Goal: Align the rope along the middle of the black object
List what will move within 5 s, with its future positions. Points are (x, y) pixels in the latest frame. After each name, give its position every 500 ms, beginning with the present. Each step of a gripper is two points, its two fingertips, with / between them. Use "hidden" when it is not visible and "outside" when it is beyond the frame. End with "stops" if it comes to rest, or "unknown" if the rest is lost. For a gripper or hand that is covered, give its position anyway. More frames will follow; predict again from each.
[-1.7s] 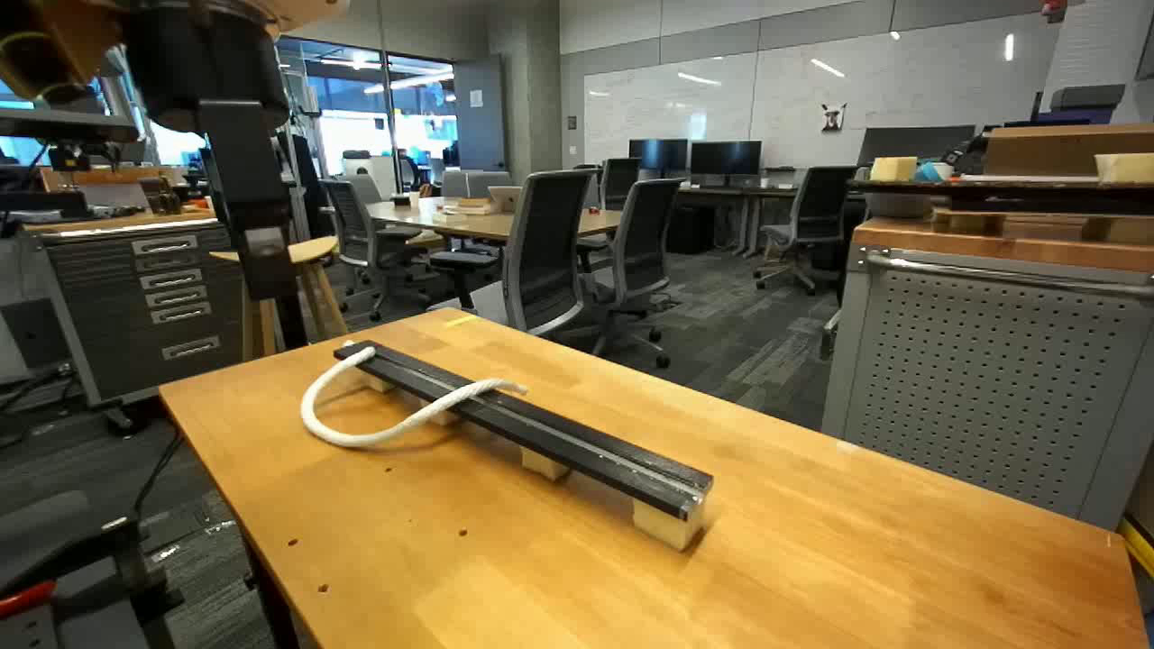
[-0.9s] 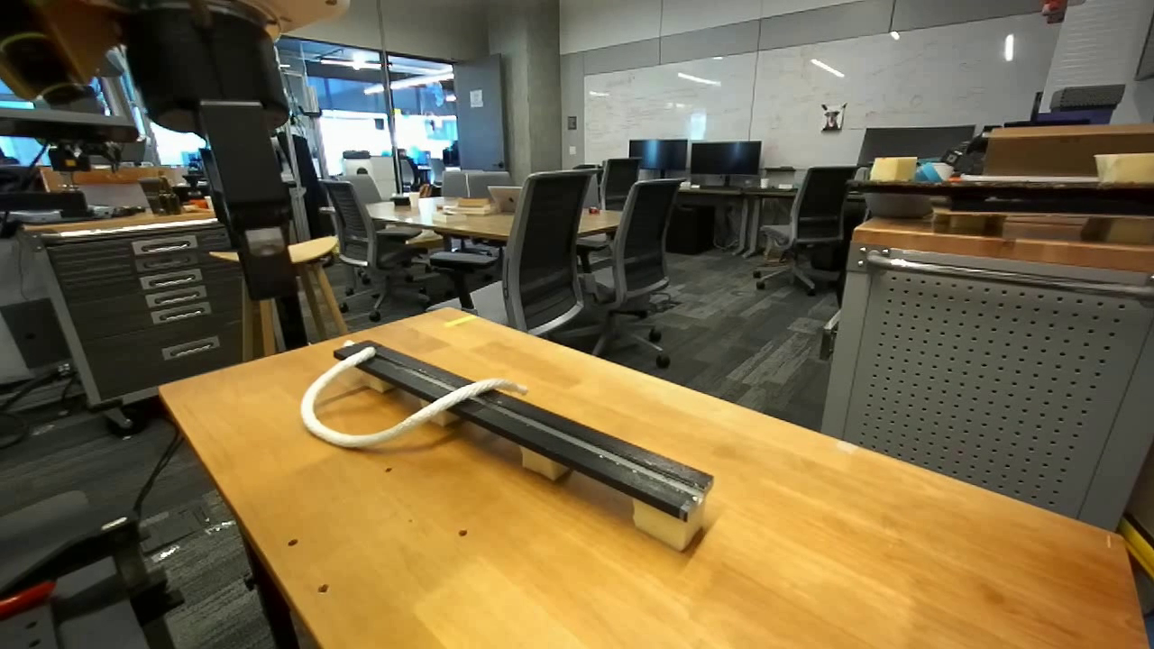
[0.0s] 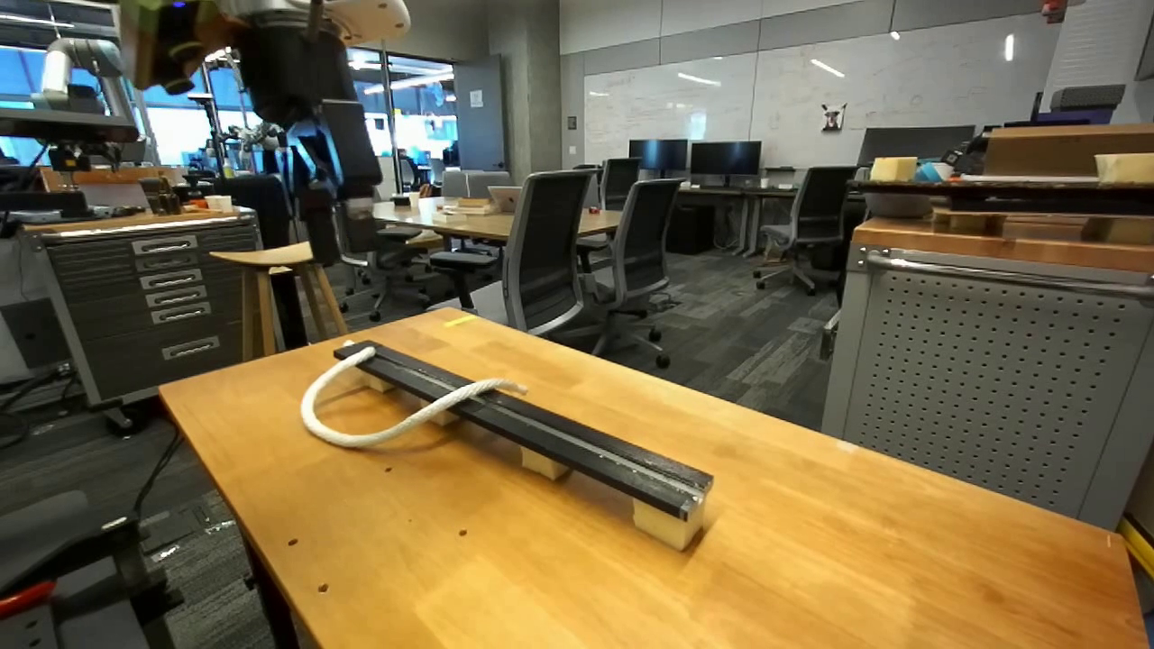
gripper: (367, 251)/(332, 262) (449, 222)/(406, 234) (504, 202)/(462, 213) (524, 237)/(487, 241) (523, 273)/(487, 273) (529, 311)/(493, 309) (533, 321)/(497, 319) (531, 327)/(494, 325) (514, 372)/(478, 366) (520, 385)/(484, 378) (523, 386)/(494, 379)

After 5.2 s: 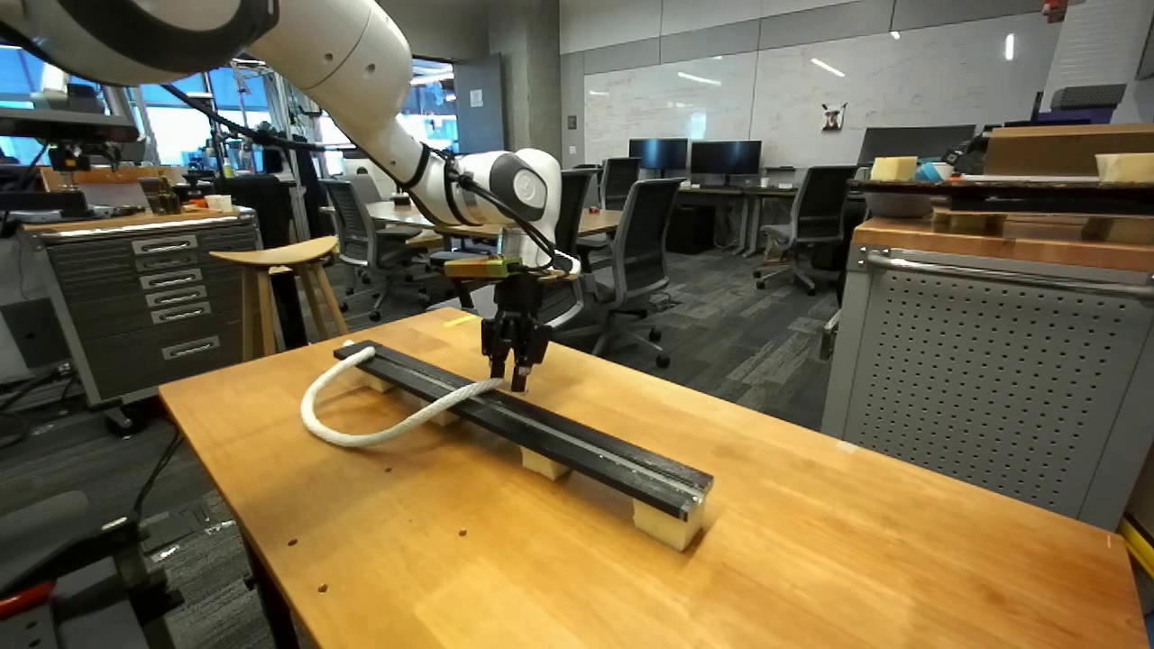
white rope: (393, 409) (394, 409) (404, 406) (432, 401) (459, 396) (480, 388) (501, 381) (509, 385) (510, 395) (510, 406) (511, 412)
gripper: (520, 391)/(498, 386) (508, 397)/(504, 396) (522, 386)/(518, 385) (547, 362)/(545, 361) (583, 372)/(582, 371) (608, 385)/(608, 382) (626, 387)/(626, 383) (635, 402)/(636, 398) (647, 424)/(649, 420) (633, 459)/(636, 455) (628, 479)/(631, 475)

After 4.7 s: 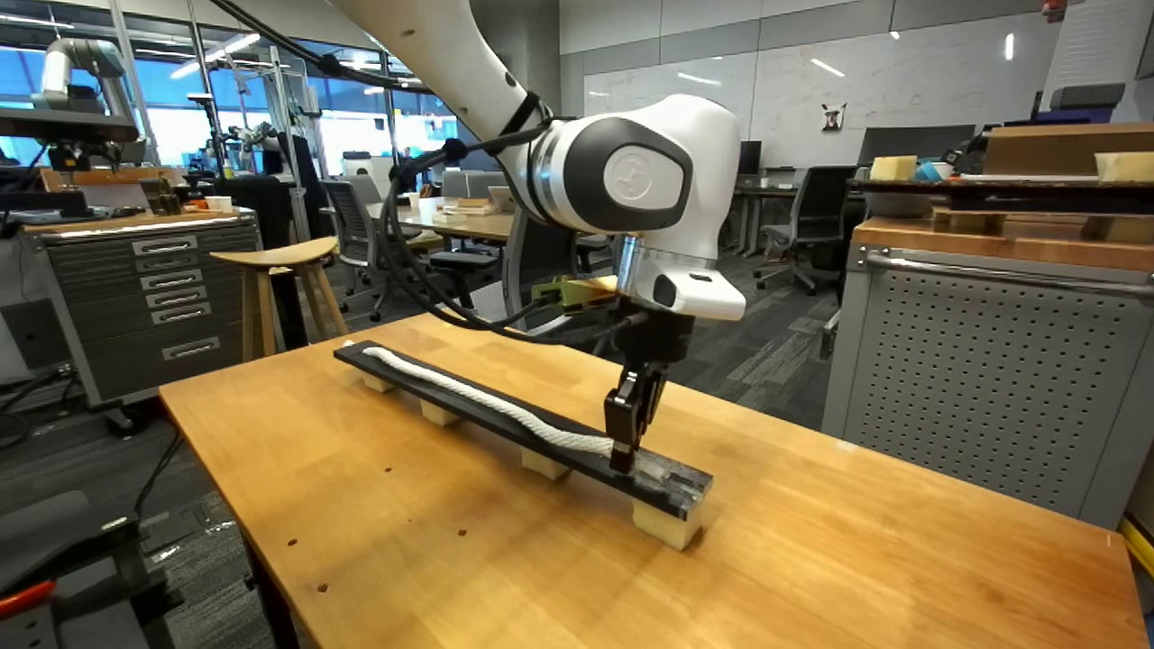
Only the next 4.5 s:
gripper: (621, 473)/(624, 469) (639, 478)/(643, 474) (642, 481)/(646, 477) (648, 476)/(652, 473) (654, 471)/(657, 468) (654, 476)/(658, 473) (660, 486)/(675, 474) (669, 481)/(702, 454) (633, 386)/(650, 367) (546, 317)/(547, 307)

